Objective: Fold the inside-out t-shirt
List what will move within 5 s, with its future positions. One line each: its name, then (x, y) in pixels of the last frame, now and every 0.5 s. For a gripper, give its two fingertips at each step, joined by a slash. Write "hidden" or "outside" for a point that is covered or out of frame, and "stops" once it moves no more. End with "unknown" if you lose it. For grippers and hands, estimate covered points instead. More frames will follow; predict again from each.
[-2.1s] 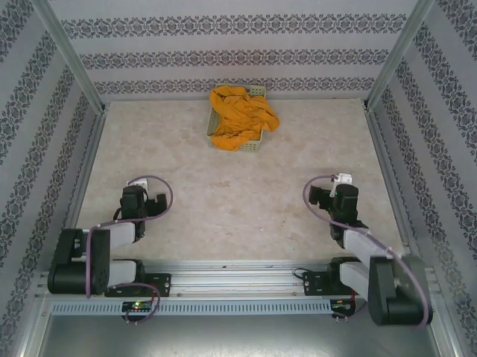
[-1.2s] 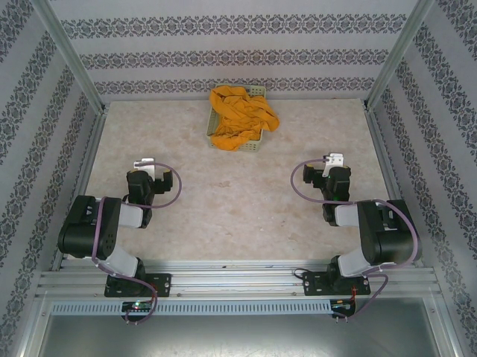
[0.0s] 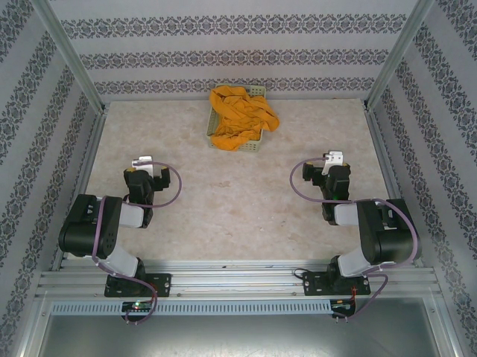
orange t-shirt: (241, 117) (241, 117) (241, 117) (241, 117) (243, 119) (245, 121) (277, 131) (325, 137) (332, 137) (329, 136) (298, 149)
light green plastic basket: (237, 118) (237, 118) (237, 118) (238, 118) (240, 119) (243, 120) (277, 128) (325, 135) (335, 137) stops
robot's left gripper: (135, 169)/(161, 167) (118, 153)/(146, 145) (137, 171)/(158, 160) (161, 172)/(180, 161) (164, 174)/(183, 163) (166, 172)/(184, 161) (165, 172)/(183, 161) (168, 177)/(186, 167) (171, 177)/(190, 167) stops
robot's right gripper: (310, 162)/(336, 163) (325, 135)/(352, 142) (298, 137)/(321, 145) (245, 117)/(270, 120) (229, 115)/(252, 116) (244, 129)/(260, 131) (300, 140)/(302, 140) (352, 145)/(353, 146) (355, 124)/(356, 124) (340, 100)/(341, 100) (327, 65)/(328, 65)

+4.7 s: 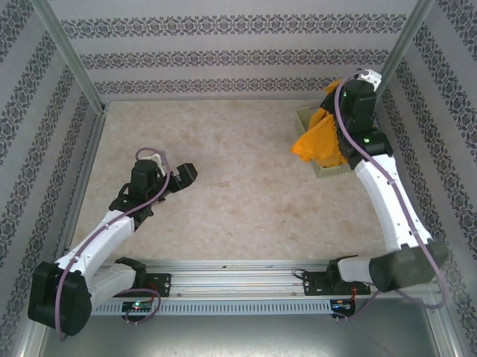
orange t-shirt: (326, 132) (278, 160) (240, 183) (240, 184) (236, 186) (229, 187) (221, 188) (212, 189) (201, 191) (191, 193) (206, 195)
robot's left gripper: (174, 178)/(194, 169) (171, 176)/(191, 169) (170, 189)/(191, 182) (199, 199)/(223, 201) (225, 196)/(233, 197) (166, 190)/(166, 190) (167, 191)/(168, 191) (153, 162)/(153, 162) (155, 172)/(155, 172) (148, 174)/(149, 174) (142, 174)/(142, 174)
robot's right gripper: (341, 89)/(341, 89) (293, 68)/(294, 68) (229, 149)/(230, 149) (251, 147)/(272, 149) (272, 184)/(292, 189) (249, 192)/(268, 192) (256, 194)/(256, 194) (288, 160)/(291, 160) (217, 213)/(231, 208) (189, 223)/(203, 218) (227, 204)/(227, 204)

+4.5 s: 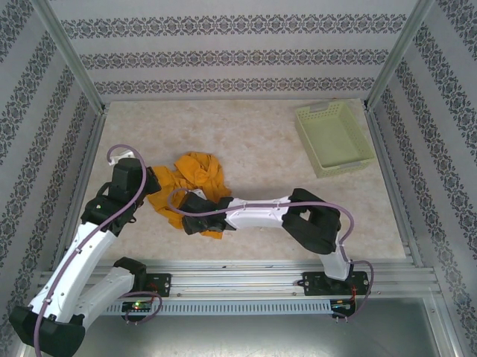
orange t-shirt: (191, 193) (206, 195) (222, 198) (237, 200) (221, 208) (227, 202) (225, 196) (222, 185) (221, 181) (231, 177) (240, 174)
robot's left gripper: (148, 174)/(149, 174) (142, 174)/(142, 174) (135, 162)/(135, 162) (158, 166)/(158, 165) (146, 173)/(147, 173) (145, 175)/(145, 175) (141, 177)/(142, 176) (142, 180)/(142, 180) (143, 181)/(143, 181) (144, 172)/(144, 171) (157, 173)/(157, 173)
robot's right gripper: (189, 223)/(203, 218) (228, 203)/(228, 203) (285, 166)/(285, 166) (277, 147)/(277, 147) (236, 175)/(255, 167) (226, 248)/(240, 237) (230, 230)/(239, 226) (236, 215)/(249, 209) (245, 221)/(253, 218) (282, 189)/(282, 189) (309, 172)/(309, 172)

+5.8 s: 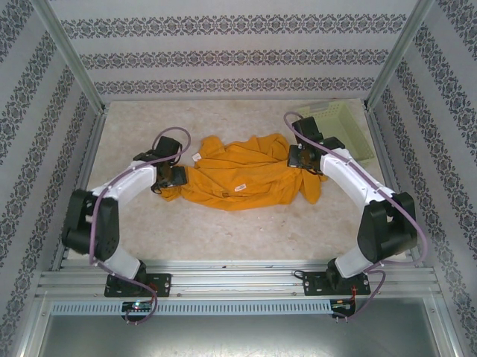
orange t-shirt: (241, 175) (241, 174) (238, 155) (238, 164) (236, 193) (233, 199) (233, 189) (233, 178) stops
robot's left gripper: (161, 183)/(179, 179) (172, 180)/(172, 180) (146, 153)/(146, 153) (106, 143)/(106, 142) (131, 105)/(131, 105) (155, 136)/(156, 136) (160, 118)/(160, 118) (156, 108)/(172, 102) (174, 155)/(196, 152) (215, 216)/(234, 228) (232, 228)/(245, 243)
robot's right gripper: (300, 159)/(300, 159) (304, 162)/(304, 162) (323, 149)/(323, 149) (359, 138)/(359, 138) (315, 105)/(315, 105) (279, 127)/(279, 127) (276, 104)/(276, 104) (276, 102)/(293, 106) (270, 155)/(290, 157) (290, 208)/(310, 212) (295, 209)/(314, 216)

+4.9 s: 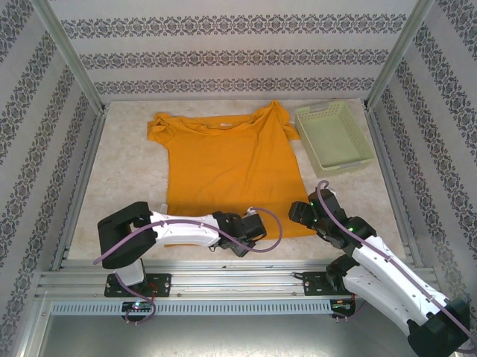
orange t-shirt: (233, 178) (233, 178) (233, 178) (233, 178) (233, 178) (233, 177) (233, 174) (233, 172) (233, 170) (233, 168) (233, 165)
robot's left gripper: (232, 228)/(245, 243) (234, 228)/(240, 235) (236, 227)/(239, 230) (233, 233)/(238, 238) (236, 233)/(236, 234) (235, 217)/(235, 217) (235, 194)/(235, 194) (238, 182)/(238, 182) (235, 171)/(235, 171) (230, 161)/(230, 161) (233, 154)/(233, 154)
robot's right gripper: (295, 209)/(314, 216) (295, 210)/(315, 217) (295, 210)/(315, 217) (295, 210)/(315, 217) (295, 210)/(315, 217) (286, 214)/(306, 218) (243, 227)/(259, 223) (225, 217)/(242, 211) (226, 202)/(243, 195) (223, 193)/(241, 189) (215, 182)/(235, 180)

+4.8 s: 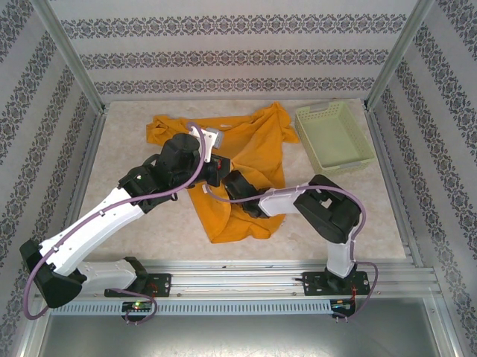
orange t-shirt: (233, 167) (233, 162) (233, 155) (234, 163) (222, 183) (218, 193) (220, 199) (222, 199) stops
robot's left gripper: (230, 162)/(230, 162) (235, 148)/(235, 148) (234, 138)/(234, 138) (217, 119)/(217, 119) (184, 116)/(184, 116) (162, 145)/(162, 145) (188, 167)/(207, 166) (220, 184)/(225, 184) (175, 157)/(175, 157) (188, 180)/(188, 180) (189, 181)/(189, 181)
robot's right gripper: (219, 188)/(238, 185) (215, 170)/(238, 170) (222, 163)/(243, 164) (235, 169)/(235, 169) (225, 194)/(225, 194) (241, 179)/(241, 179) (249, 191)/(249, 191) (249, 190)/(249, 190) (283, 184)/(283, 184) (273, 193)/(290, 192) (240, 188)/(256, 183)

